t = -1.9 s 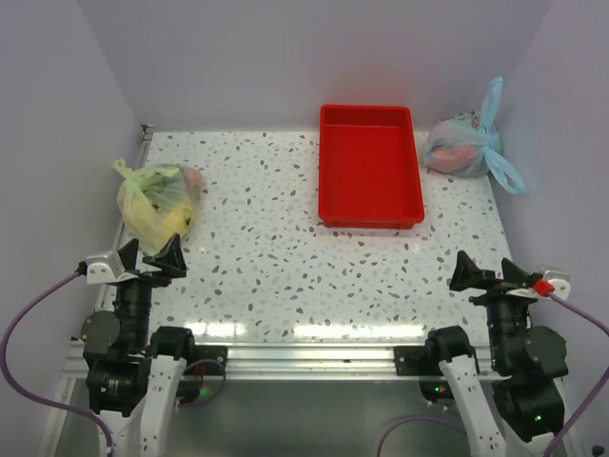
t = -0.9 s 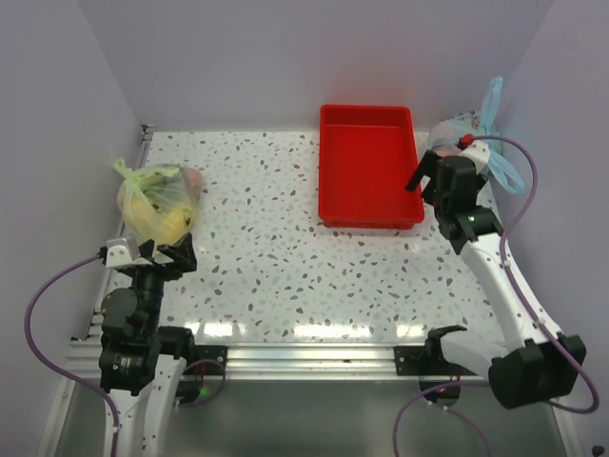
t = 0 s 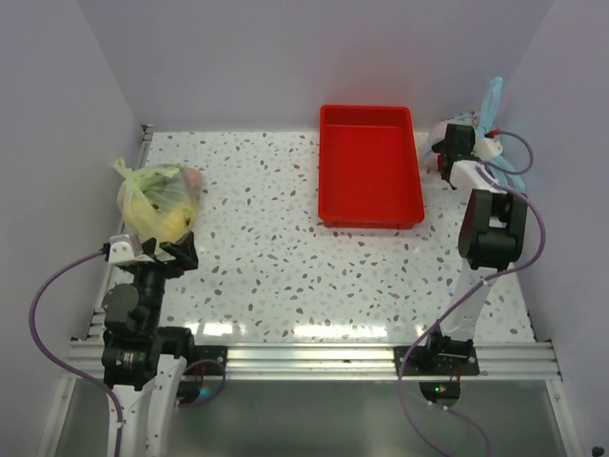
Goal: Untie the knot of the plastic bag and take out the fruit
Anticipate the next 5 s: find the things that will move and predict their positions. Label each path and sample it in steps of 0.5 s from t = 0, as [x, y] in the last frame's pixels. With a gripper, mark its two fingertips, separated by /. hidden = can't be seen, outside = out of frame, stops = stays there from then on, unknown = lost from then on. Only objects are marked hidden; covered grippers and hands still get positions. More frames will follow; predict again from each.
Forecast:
light blue plastic bag: [464, 148] [464, 146] [465, 183] [466, 221] [459, 241] [457, 245] [457, 244] [483, 241] [434, 193] [326, 224] [263, 228]
robot's left gripper: [155, 237]/[190, 231] [156, 236]/[191, 230] [157, 235]/[191, 230] [157, 236]/[192, 232] [159, 236]/[194, 233] [159, 236]/[194, 233] [158, 236]/[193, 233] [158, 236]/[193, 233] [159, 236]/[194, 233] [165, 235]/[199, 230] [169, 229]/[202, 223]
robot's right gripper: [444, 152]/[457, 178] [439, 157]/[444, 168] [452, 182]/[452, 182] [460, 250]/[460, 250] [475, 219]/[501, 249] [464, 212]/[497, 230] [473, 225]/[479, 228] [501, 198]/[501, 198] [466, 130]/[466, 130] [311, 171]/[311, 171] [247, 226]/[247, 226]

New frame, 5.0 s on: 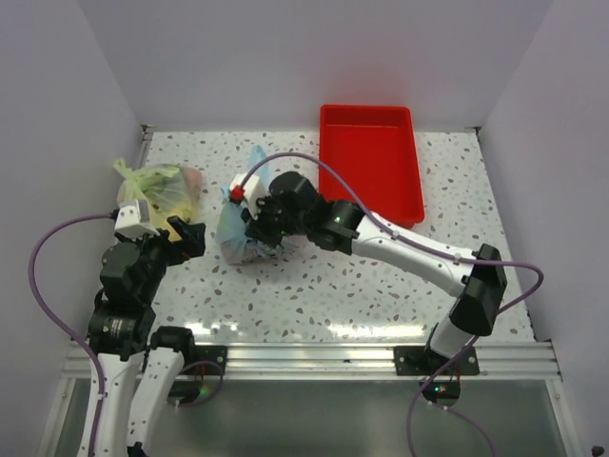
light blue plastic bag: [260, 227] [269, 276] [268, 275] [274, 247] [269, 246] [269, 246] [275, 243] [276, 245] stops
robot's left gripper: [169, 230]/[203, 223] [189, 238]/[220, 235] [200, 242]/[228, 240] [203, 248]/[231, 245] [233, 272]/[255, 266] [240, 266]/[259, 257] [257, 254]/[257, 254] [258, 242]/[258, 242] [256, 248]/[256, 248] [253, 249]/[253, 249] [232, 227]/[232, 227]
robot's right gripper: [247, 234]/[247, 234] [273, 329]/[278, 302] [258, 295]/[269, 264] [251, 239]/[270, 218] [285, 248]/[306, 224] [292, 285]/[309, 259] [280, 303]/[294, 274] [273, 275]/[284, 256] [270, 265]/[282, 246] [277, 260]/[277, 259] [318, 255]/[318, 255]

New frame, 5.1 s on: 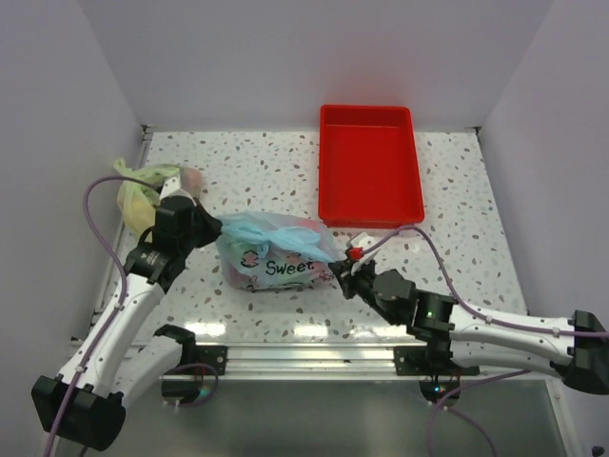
light blue plastic bag: [276, 250] [273, 258] [272, 260] [275, 256] [279, 246] [282, 243] [286, 242] [285, 242] [282, 245] [282, 250] [282, 251]
robot's left gripper: [219, 222]/[219, 222] [224, 215]/[224, 215] [226, 216]/[226, 216] [225, 221]/[225, 221] [213, 204]/[238, 195] [240, 236]/[269, 234] [254, 239]/[288, 240] [252, 231]/[284, 228] [216, 226]/[228, 221] [200, 232]/[203, 231] [205, 230]/[205, 230]
robot's right gripper: [329, 262]/[329, 262] [297, 269]/[318, 244] [270, 273]/[287, 251] [313, 263]/[313, 263] [323, 264]/[323, 264] [304, 249]/[305, 249] [303, 250]/[303, 250] [305, 251]/[305, 251] [338, 254]/[338, 254] [359, 265]/[359, 265] [333, 261]/[355, 246]

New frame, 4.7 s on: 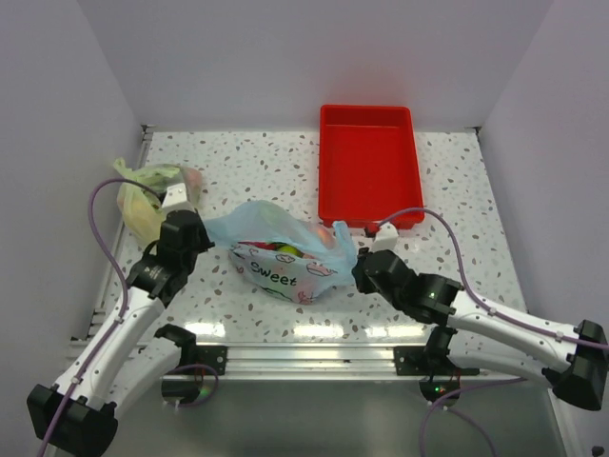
light blue plastic bag: [282, 251] [282, 251] [282, 251] [270, 251] [269, 250] [272, 253] [274, 255] [274, 255] [274, 255] [275, 257] [276, 260]
robot's left gripper: [201, 228]/[201, 228] [208, 230]/[208, 230] [210, 228]/[210, 228] [215, 234]/[215, 234] [215, 233]/[215, 233] [215, 232]/[215, 232] [221, 234]/[221, 234] stops
robot's right gripper: [353, 270]/[357, 269] [314, 242]/[334, 221] [271, 273]/[284, 252] [253, 324]/[253, 324] [253, 331]/[255, 310] [279, 291]/[286, 278] [308, 317]/[328, 288] [276, 294]/[293, 271] [261, 320]/[263, 314] [268, 291]/[277, 276] [272, 294]/[282, 278]

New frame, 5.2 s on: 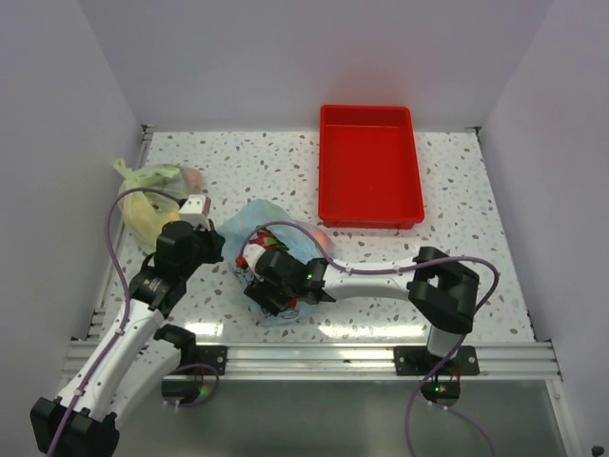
round green fruit: hidden hidden hidden [304, 187] hidden [335, 199] stops
robot's right gripper: [266, 303]/[281, 278] [262, 298]/[272, 281] [257, 275]/[270, 255] [296, 198]/[317, 184] [356, 190]/[376, 188] [332, 199]/[362, 194] [283, 217]/[308, 196] [264, 276]/[273, 265] [285, 300]/[299, 283] [283, 310]/[302, 286] [276, 302]/[289, 286]

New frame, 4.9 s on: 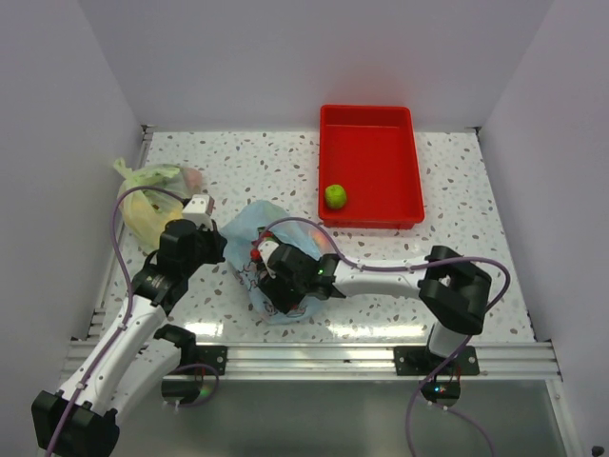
small red fruit: hidden [256, 263] hidden hidden hidden [364, 208] stops
yellow-green pear: hidden [284, 268] [282, 267] [282, 267] [282, 267] [282, 267] hidden hidden hidden [264, 250] [262, 235]
robot's right gripper: [277, 303]/[289, 287] [253, 268]/[267, 248] [327, 181]/[348, 173] [352, 197]/[380, 196] [332, 195]/[362, 187] [269, 260]/[287, 227] [268, 285]/[276, 253] [279, 278]/[288, 248] [275, 284]/[282, 258] [273, 277]/[281, 249] [267, 246]/[281, 218]

